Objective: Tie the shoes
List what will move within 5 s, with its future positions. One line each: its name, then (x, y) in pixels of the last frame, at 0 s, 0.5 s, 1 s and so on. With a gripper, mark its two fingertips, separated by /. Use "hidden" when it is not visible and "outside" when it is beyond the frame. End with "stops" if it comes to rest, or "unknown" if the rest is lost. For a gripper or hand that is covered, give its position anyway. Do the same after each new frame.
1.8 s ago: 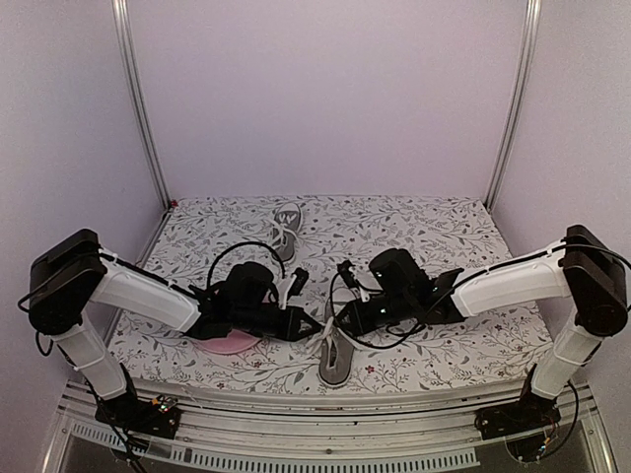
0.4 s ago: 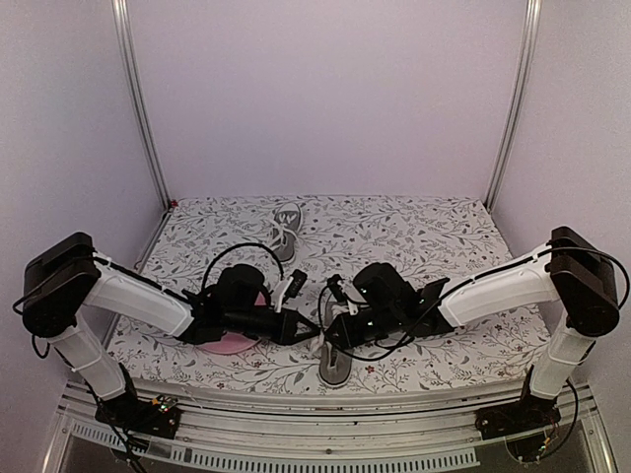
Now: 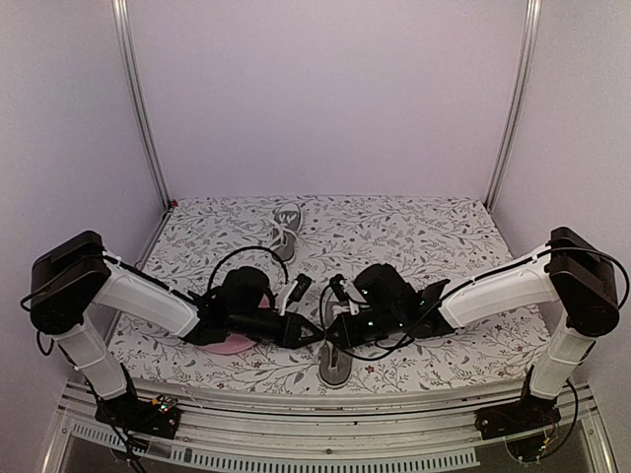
robot's left gripper: (320, 335)/(324, 336) (307, 321)/(315, 322) (307, 335)/(315, 335) (315, 333)/(321, 333) (321, 332)/(327, 332) stops
robot's right gripper: (327, 335)/(328, 335) (327, 336)/(328, 335) (327, 336)/(328, 335) (327, 335)/(328, 335) (329, 335)/(330, 335) (329, 335)/(330, 335) (330, 336)/(331, 335) (331, 328)/(339, 326) (315, 341)/(329, 331) (310, 357)/(325, 339) (306, 352)/(317, 335)

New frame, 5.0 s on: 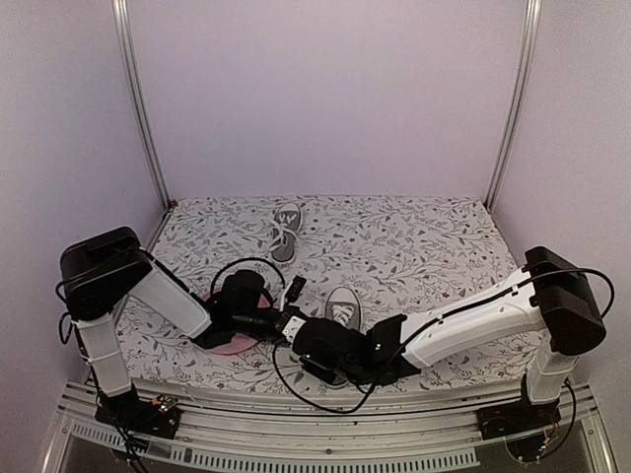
robot's right gripper: (306, 351)/(317, 335) (331, 331)/(332, 330) (329, 338)/(348, 324) (323, 363)/(354, 347) (361, 342)/(392, 329) (325, 373)/(359, 353) (344, 368)/(380, 351) (347, 352)/(380, 338) (311, 352)/(336, 347) (314, 343)/(334, 342) (313, 337)/(328, 337)

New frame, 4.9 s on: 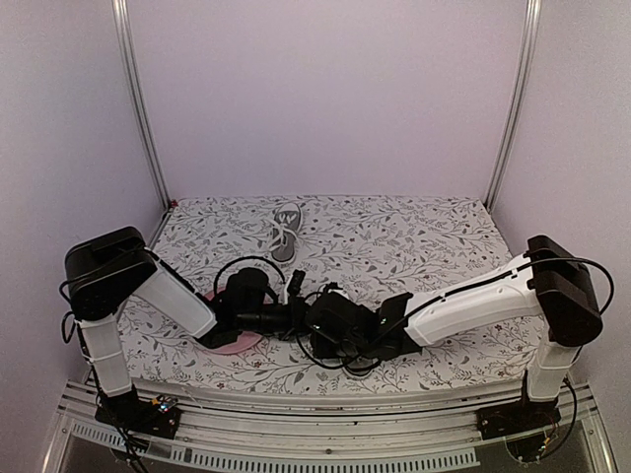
robot's left gripper: (331, 322)/(331, 322) (331, 322)/(331, 322) (333, 321)/(334, 321) (330, 317)/(330, 317) (320, 327)/(321, 327) (318, 326)/(322, 324) (317, 329)/(321, 327) (328, 318)/(334, 315) (333, 324)/(336, 322) (333, 322)/(334, 322) (327, 322)/(327, 322)
robot's right gripper: (312, 337)/(329, 337) (322, 337)/(323, 337) (329, 332)/(330, 332) (336, 329)/(337, 329) (339, 331)/(341, 330) (332, 337)/(350, 331) (355, 312)/(375, 305) (355, 327)/(370, 316) (354, 324)/(359, 318) stops

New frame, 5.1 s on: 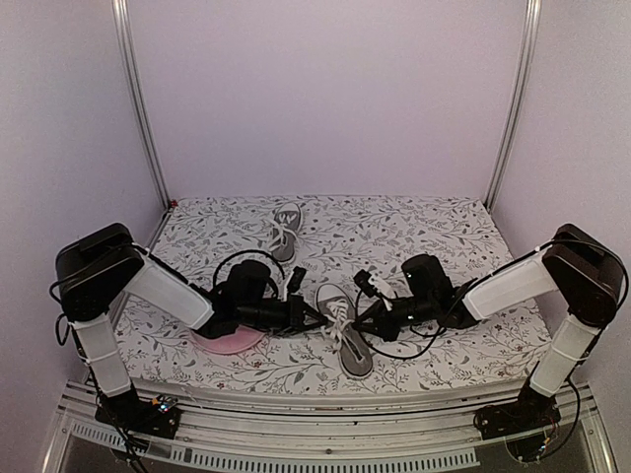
robot's left gripper: (325, 321)/(325, 321) (327, 313)/(327, 313) (325, 311)/(326, 311) (328, 316)/(328, 316) (317, 312)/(323, 310) (308, 322)/(316, 320) (320, 318)/(325, 316) (324, 323)/(329, 322) (330, 323)/(333, 320) stops
robot's right gripper: (354, 325)/(355, 323) (350, 306)/(350, 305) (333, 323)/(334, 322) (333, 323)/(334, 322) (334, 324)/(334, 323) (334, 324)/(334, 323) (334, 325)/(334, 324) (334, 325)/(335, 325) (334, 326)/(335, 325) (336, 326)/(337, 325) (344, 309)/(358, 300)

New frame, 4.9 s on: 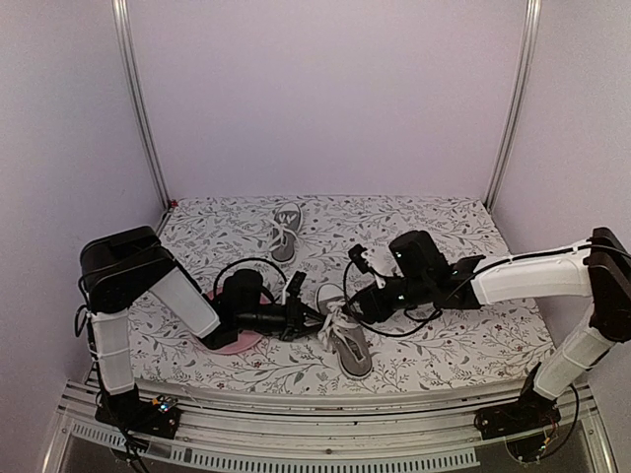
robot's right gripper: (343, 310)/(357, 301) (323, 342)/(339, 335) (319, 342)/(332, 337) (334, 333)/(335, 332) (342, 325)/(343, 324) (350, 325)/(351, 324) (348, 331)/(358, 327) (352, 314)/(369, 307) (344, 345)/(358, 339) (355, 320)/(356, 320) (346, 295)/(347, 295)

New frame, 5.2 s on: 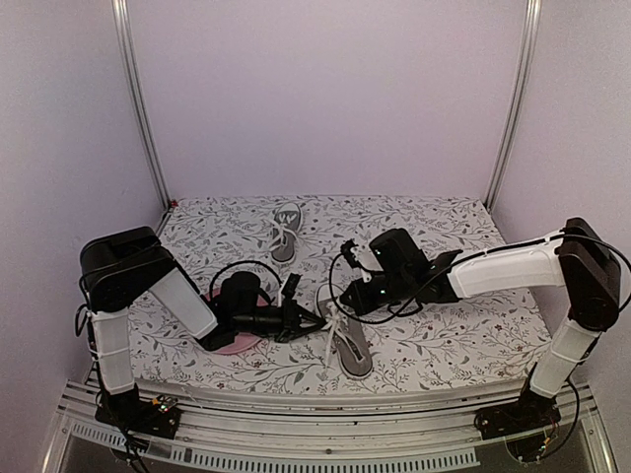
robot's left gripper: (324, 324)/(324, 323) (317, 328)/(323, 324) (315, 303)/(327, 303) (331, 312)/(346, 320) (332, 315)/(343, 321) (338, 317)/(340, 318) stops
robot's right gripper: (342, 299)/(343, 299) (342, 293)/(350, 291) (363, 287)/(376, 286) (362, 306)/(366, 306) (353, 315)/(360, 315) (348, 308)/(353, 307) (341, 298)/(342, 297) (352, 297)/(358, 297) (349, 312)/(354, 312) (343, 310)/(346, 311) (345, 311)/(345, 311)

